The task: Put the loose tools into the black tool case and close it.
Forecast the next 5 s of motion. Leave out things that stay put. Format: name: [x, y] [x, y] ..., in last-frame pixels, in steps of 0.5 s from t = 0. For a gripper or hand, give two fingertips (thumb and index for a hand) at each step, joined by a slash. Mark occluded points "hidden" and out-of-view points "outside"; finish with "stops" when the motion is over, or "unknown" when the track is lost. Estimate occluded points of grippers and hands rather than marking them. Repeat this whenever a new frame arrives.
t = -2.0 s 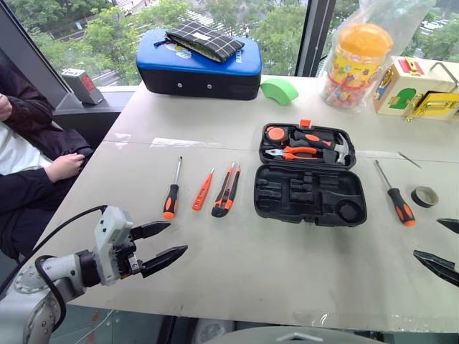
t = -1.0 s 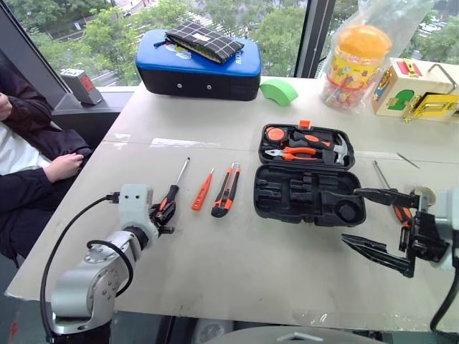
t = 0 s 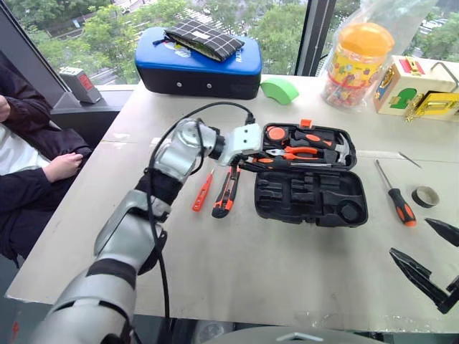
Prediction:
black and orange flathead screwdriver: [283, 163] [285, 171] [290, 174] stops
black and orange Phillips screwdriver: [399, 200] [399, 200] [399, 200] [399, 200] [399, 200] [399, 200] [388, 198] [326, 183] [326, 185] [329, 186] [324, 185]
left gripper: [273, 158]/[271, 168] [277, 166]/[274, 173] [276, 170]/[273, 176] [286, 170]/[285, 173] [290, 172]/[291, 181] [283, 168]/[292, 200] [262, 175]/[276, 206] [226, 186]/[237, 216] stops
right gripper: [425, 219]/[389, 250] [433, 201]/[395, 231] [422, 191]/[384, 221] [407, 186]/[371, 215] [414, 196]/[380, 217] [410, 195]/[390, 201] [392, 196]/[382, 202] [331, 181]/[328, 189] [334, 181]/[331, 191] [341, 179]/[336, 196] [325, 177]/[322, 180]

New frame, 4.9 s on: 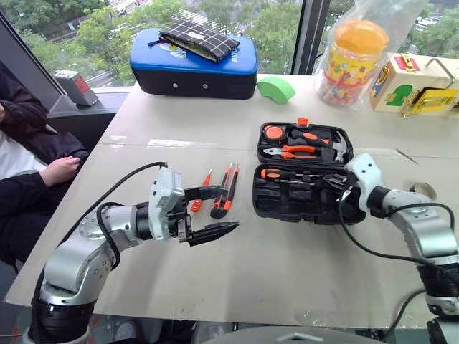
orange voltage tester pen: [203, 191] [203, 191] [204, 190] [206, 189] [247, 188] [288, 186] stops
left gripper: [229, 190]/[240, 224] [214, 176]/[235, 196] [208, 182]/[224, 194] [201, 188]/[213, 192] [241, 186]/[246, 192] [283, 181]/[281, 190] [286, 180]/[284, 186] [288, 178]/[286, 183] [292, 181]/[290, 185] [291, 189]/[289, 193] [291, 190]/[289, 194]
right gripper: [326, 176]/[323, 179] [321, 179]/[318, 183] [329, 182]/[319, 202] [337, 185]/[320, 222] [366, 192]/[344, 231] [391, 196]/[368, 236] [391, 195]/[367, 235] [391, 194]/[366, 233] [388, 193]/[362, 231] [387, 196]/[361, 233] [385, 198]/[360, 234]
hand on the left: [0, 105]/[1, 112] [1, 97]/[4, 106] [1, 95]/[5, 104] [2, 92]/[6, 102] [1, 92]/[5, 101] [1, 91]/[6, 100] [2, 91]/[5, 101] [3, 92]/[4, 101] [5, 92]/[4, 101] [6, 96]/[3, 105] [8, 97]/[3, 107]
hand on the right: [80, 160]/[77, 166] [82, 157]/[80, 163] [84, 156]/[82, 162] [86, 154]/[84, 161] [86, 154]/[83, 161] [87, 154]/[84, 161] [87, 154]/[85, 161] [88, 154]/[85, 161] [89, 154]/[86, 161] [89, 157]/[86, 163] [90, 158]/[87, 165]

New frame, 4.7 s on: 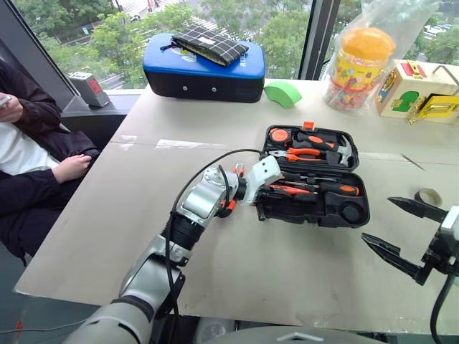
orange and black utility knife: [229, 191] [229, 191] [229, 191] [227, 193] [225, 193] [227, 193] [238, 181] [266, 177] [307, 206] [305, 209] [303, 211]
left gripper: [290, 193]/[288, 197] [291, 188]/[290, 191] [293, 185]/[291, 188] [284, 190]/[284, 193] [264, 184]/[269, 188] [223, 172]/[240, 175] [228, 184]/[244, 190] [257, 177]/[263, 188] [294, 203]/[293, 213] [295, 204]/[294, 212] [296, 206]/[295, 211]
right gripper: [387, 199]/[361, 235] [383, 197]/[358, 234] [378, 196]/[354, 234] [370, 193]/[348, 231] [363, 190]/[343, 229] [358, 191]/[339, 230] [358, 194]/[339, 233] [372, 199]/[353, 238] [398, 203]/[377, 244] [408, 204]/[386, 247] [415, 204]/[392, 247]
hand on the left: [9, 97]/[3, 107] [8, 97]/[3, 106] [9, 97]/[3, 107] [4, 100]/[4, 110] [1, 103]/[3, 112] [1, 101]/[2, 109] [3, 93]/[4, 102] stops
hand on the right: [90, 158]/[87, 165] [90, 158]/[87, 164] [90, 158]/[87, 165] [86, 161]/[83, 167] [82, 162]/[79, 168] [82, 159]/[80, 165] [88, 156]/[85, 162] stops

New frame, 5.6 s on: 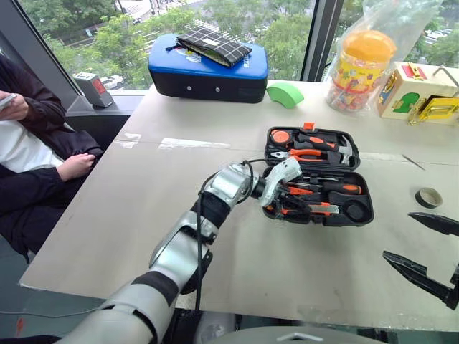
orange voltage tester pen: [290, 191] [290, 191] [290, 192] [290, 193] [288, 192] [287, 192] [288, 192] [288, 192] [288, 192] [288, 192] [280, 193]
orange and black utility knife: [303, 209] [303, 209] [302, 210] [303, 211] [301, 211] [300, 210] [301, 210] [301, 210] [301, 210] [301, 210] [292, 212]
roll of black tape: [429, 199] [429, 199] [429, 199] [429, 199] [404, 189] [372, 192] [357, 205] [356, 211] [356, 212] [356, 212] [348, 215]
left gripper: [312, 207]/[310, 211] [320, 188]/[321, 199] [318, 170]/[322, 201] [311, 176]/[315, 209] [294, 175]/[297, 206] [271, 182]/[273, 213] [262, 190]/[265, 222] [260, 190]/[264, 221] [248, 158]/[261, 171] [254, 144]/[269, 144] [259, 148]/[271, 148]
right gripper: [408, 214]/[383, 253] [414, 207]/[386, 237] [422, 187]/[398, 190] [420, 190]/[410, 194] [397, 188]/[392, 193] [365, 199]/[359, 203] [351, 212]/[345, 216] [348, 217]/[342, 221] [350, 173]/[346, 177] [353, 145]/[350, 149] [350, 151]/[346, 155]
hand on the left: [13, 95]/[4, 107] [11, 96]/[3, 107] [5, 97]/[3, 106] [3, 97]/[4, 106] [2, 98]/[4, 106] [3, 96]/[5, 105] [4, 94]/[4, 103] [3, 94]/[4, 103] [3, 92]/[4, 101] [2, 92]/[5, 102] outside
hand on the right: [95, 157]/[91, 163] [93, 157]/[90, 163] [89, 157]/[87, 163] [88, 157]/[86, 163] [87, 158]/[84, 164] [87, 157]/[84, 163] [87, 155]/[84, 162] [87, 155]/[84, 162] [87, 154]/[84, 161] [87, 154]/[84, 161] [81, 157]/[79, 164]

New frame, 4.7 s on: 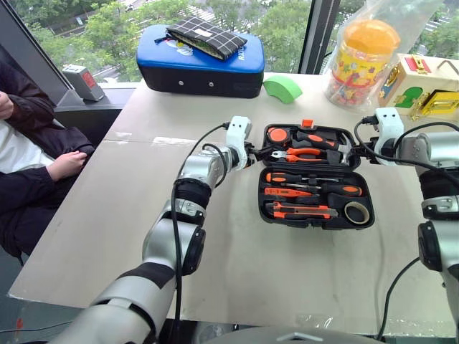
black and orange flathead screwdriver: [293, 178] [281, 180] [275, 174] [280, 176] hidden hidden hidden hidden hidden hidden hidden
black and orange Phillips screwdriver: [331, 188] [319, 192] [314, 187] [320, 186] hidden hidden hidden hidden hidden hidden hidden
orange voltage tester pen: [288, 192] [274, 194] [269, 189] [276, 190] hidden hidden hidden hidden hidden hidden hidden
orange and black utility knife: [301, 210] [286, 213] [280, 208] [288, 208] hidden hidden hidden hidden hidden hidden hidden
roll of black tape: [356, 212] [342, 217] [334, 213] [343, 209] hidden hidden hidden hidden hidden hidden hidden
black tool case: [313, 178] [301, 178] [297, 165] [308, 169] [296, 204] [294, 195] [295, 188] [296, 182] stops
left gripper: [264, 149]/[275, 148] [256, 147]/[268, 148] [248, 137]/[256, 139] [250, 148]/[252, 150] [202, 181]/[205, 191] [250, 195]/[252, 199] [260, 192]/[262, 196] [270, 188]/[272, 193] stops
right gripper: [354, 147]/[350, 151] [347, 153]/[344, 157] [349, 146]/[346, 150] [360, 155]/[357, 158] [386, 233]/[382, 239] [333, 226]/[330, 230] [321, 219]/[319, 222] [310, 211]/[307, 215] [305, 204]/[302, 208] [306, 198]/[303, 202] [307, 198]/[304, 201]

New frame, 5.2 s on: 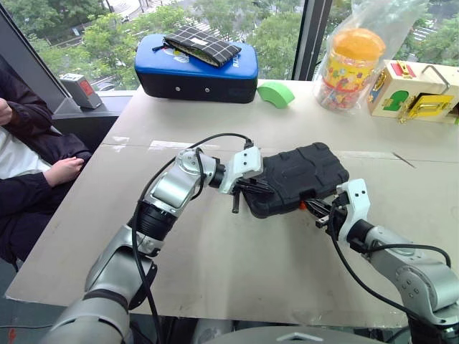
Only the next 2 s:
right gripper: [306, 199]/[303, 203] [311, 196]/[308, 200] [312, 206]/[309, 210] [305, 199]/[302, 203] [292, 159]/[288, 162]

